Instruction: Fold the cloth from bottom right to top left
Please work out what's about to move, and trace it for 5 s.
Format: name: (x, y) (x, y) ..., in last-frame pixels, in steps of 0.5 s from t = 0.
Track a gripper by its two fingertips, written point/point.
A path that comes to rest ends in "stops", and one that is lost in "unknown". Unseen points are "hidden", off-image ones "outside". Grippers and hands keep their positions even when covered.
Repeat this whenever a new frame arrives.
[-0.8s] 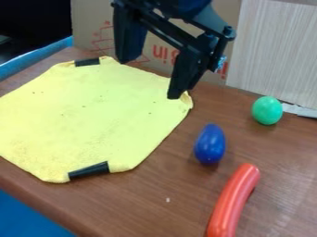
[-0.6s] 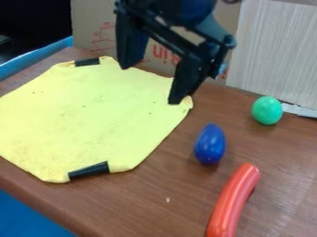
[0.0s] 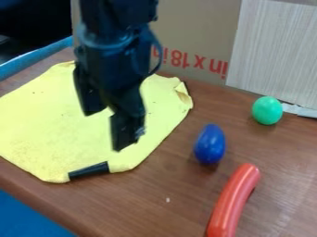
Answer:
yellow cloth with black tape: (88, 115) (88, 115) (88, 115) (88, 115) (88, 115) (88, 117) (85, 125) (90, 118) (94, 111) (95, 104) (88, 98)
robot gripper: (88, 115)/(117, 150) (104, 128)/(101, 165) (94, 136)/(88, 172) (92, 155)/(87, 190) (101, 159)/(98, 190) (99, 172)/(98, 182) (85, 177)/(83, 183) (96, 138)/(96, 142) (104, 102)/(106, 106) (109, 78)/(111, 82) (104, 72)/(105, 75)

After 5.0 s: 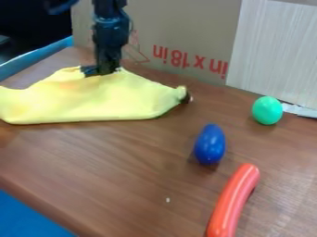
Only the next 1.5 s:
yellow cloth with black tape: (88, 98) (88, 95) (89, 86) (89, 85)
robot gripper: (104, 72)/(105, 75) (100, 69)/(101, 71) (98, 53)/(99, 56) (97, 46)/(99, 50)

